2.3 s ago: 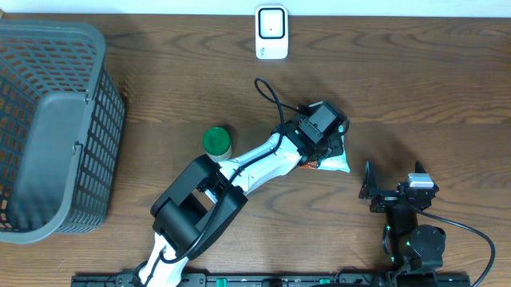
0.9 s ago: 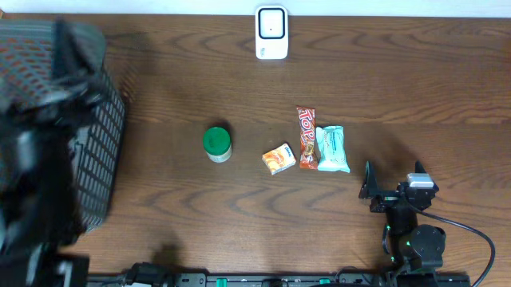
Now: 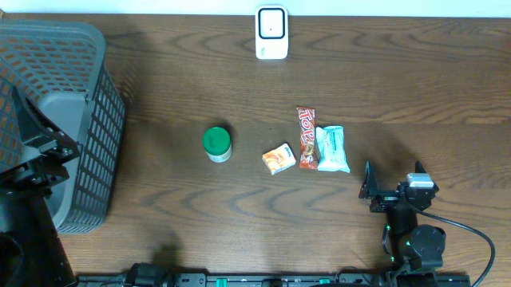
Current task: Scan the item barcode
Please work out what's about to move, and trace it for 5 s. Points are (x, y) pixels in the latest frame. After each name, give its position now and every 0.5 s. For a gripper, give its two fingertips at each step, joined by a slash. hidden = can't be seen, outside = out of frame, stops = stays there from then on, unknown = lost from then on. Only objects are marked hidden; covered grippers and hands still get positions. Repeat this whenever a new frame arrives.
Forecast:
robot's left gripper: outside/(18, 87) outside/(20, 89) outside outside outside outside outside outside/(45, 189) (8, 211)/(69, 178) (56, 156)/(103, 128) (77, 155)/(114, 127)
robot's right gripper: (370, 161)/(414, 162) (370, 161)/(414, 162) (370, 161)/(414, 162) (370, 161)/(414, 162) (370, 161)/(414, 162) (370, 161)/(414, 162) (370, 161)/(414, 162) (364, 163)/(407, 161) (356, 166)/(395, 164) (355, 158)/(396, 153) (350, 134)/(390, 129)

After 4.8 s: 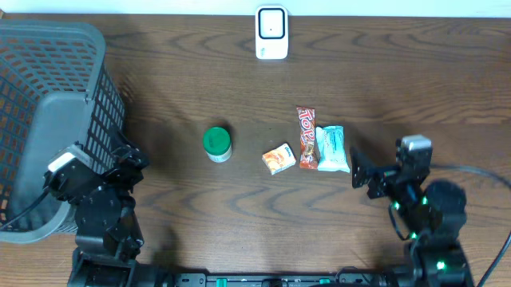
robot's left gripper: (74, 156)/(114, 128) (101, 165)/(138, 141) (120, 148)/(164, 140) (133, 163)/(176, 159) (139, 173)/(179, 169) (136, 151)/(178, 148) (107, 114)/(157, 108) (91, 105)/(148, 100) (45, 137)/(103, 114) (40, 161)/(98, 137) (44, 166)/(101, 144)
robot's right gripper: (352, 147)/(393, 140) (336, 117)/(376, 113) (318, 119)/(355, 112) (281, 131)/(317, 121) (264, 149)/(296, 137) (251, 150)/(285, 135) stops

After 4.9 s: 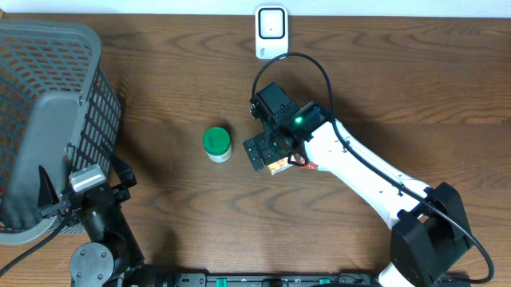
robot's left gripper: (43, 166)/(101, 143) (75, 154)/(131, 144) (105, 149)/(161, 153) (101, 155)/(158, 159) (95, 159)/(154, 160) (101, 160)/(153, 160) (132, 160)/(176, 162) (149, 167)/(188, 168) (152, 171)/(191, 171) stops
robot's right gripper: (252, 156)/(287, 141) (247, 147)/(281, 132) (241, 135)/(277, 120) (238, 124)/(278, 117) (238, 130)/(278, 126) (234, 126)/(274, 127) (228, 125)/(267, 129) (226, 117)/(263, 132) (212, 131)/(242, 154) (204, 123)/(231, 149) (205, 132)/(224, 149)

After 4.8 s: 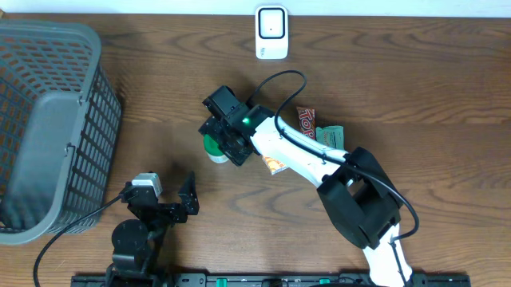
white jar with green lid: (217, 145) (212, 143) (244, 135) (275, 127) (275, 127) (275, 127) (275, 127) (274, 127) (277, 122) (277, 124) (276, 127)
robot's right gripper: (206, 133)/(229, 154) (204, 135)/(223, 147) (226, 134)/(247, 137) (263, 128)/(289, 120) (263, 111)/(301, 104) (270, 102)/(297, 130) (265, 105)/(284, 136) (266, 118)/(280, 135) (269, 125)/(291, 122) (264, 130)/(287, 116) (262, 129)/(296, 111)

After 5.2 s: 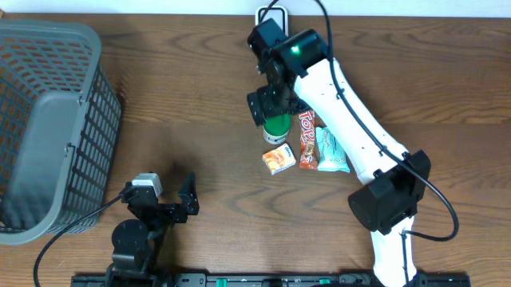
robot's right gripper: (260, 118)/(300, 108) (261, 107)/(301, 119) (264, 106)/(299, 130) (269, 102)/(301, 129) (280, 92)/(311, 119) (285, 91)/(319, 115) (283, 91)/(319, 111) (270, 98)/(305, 117) (262, 112)/(295, 129) (257, 115)/(288, 134) (260, 125)/(280, 138)

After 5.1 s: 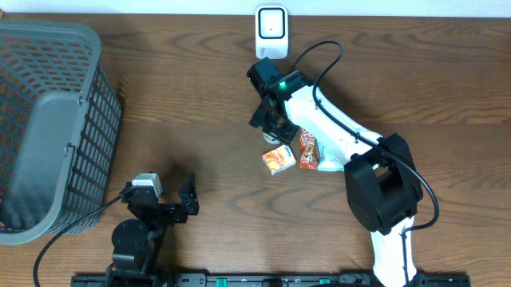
robot's right gripper: (261, 126)/(280, 137) (263, 142)/(292, 136) (253, 118)/(291, 114) (257, 124)/(294, 125) (259, 135)/(288, 137) (258, 132)/(286, 134) (262, 138)/(292, 135) (263, 138)/(287, 135) stops

